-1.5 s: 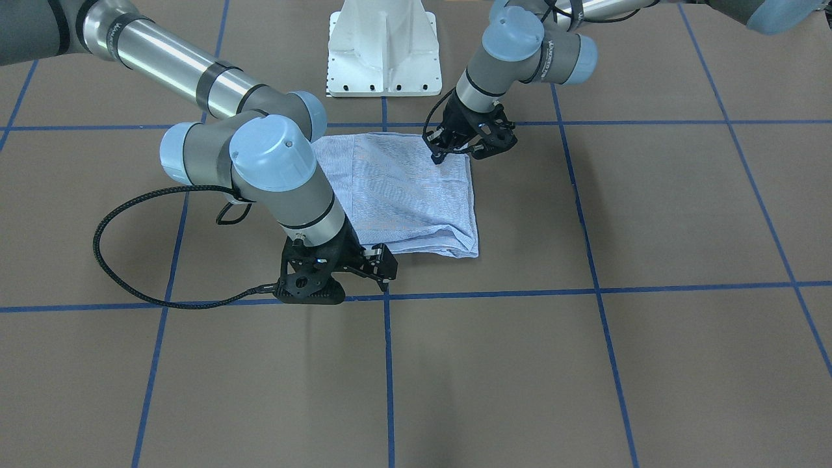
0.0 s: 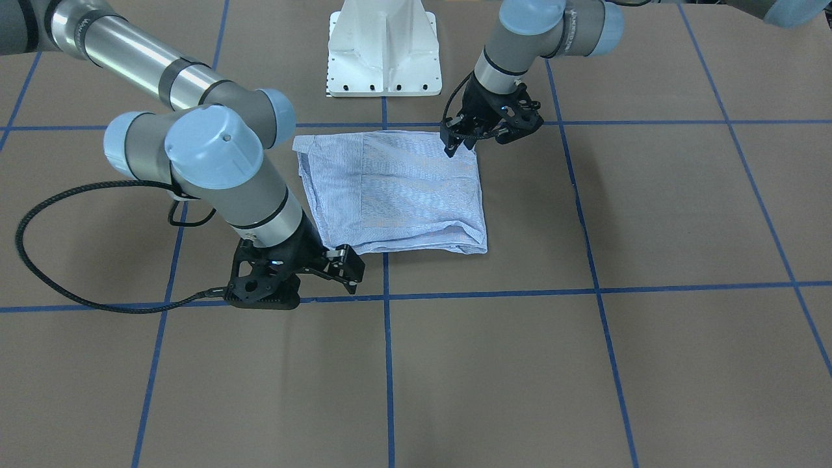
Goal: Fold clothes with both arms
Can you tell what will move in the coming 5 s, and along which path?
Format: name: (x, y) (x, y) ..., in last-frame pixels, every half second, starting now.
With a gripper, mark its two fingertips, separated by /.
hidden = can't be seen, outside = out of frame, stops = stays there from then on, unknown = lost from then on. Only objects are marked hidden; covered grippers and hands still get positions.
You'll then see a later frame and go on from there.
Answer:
robot's left gripper: (467, 149)/(450, 156) (542, 174)/(500, 181) (695, 205)/(640, 208) outside/(813, 205) outside outside outside outside stops
robot's right gripper: (351, 288)/(298, 287) (246, 264)/(187, 268) (100, 263)/(35, 275) outside outside outside outside outside outside stops

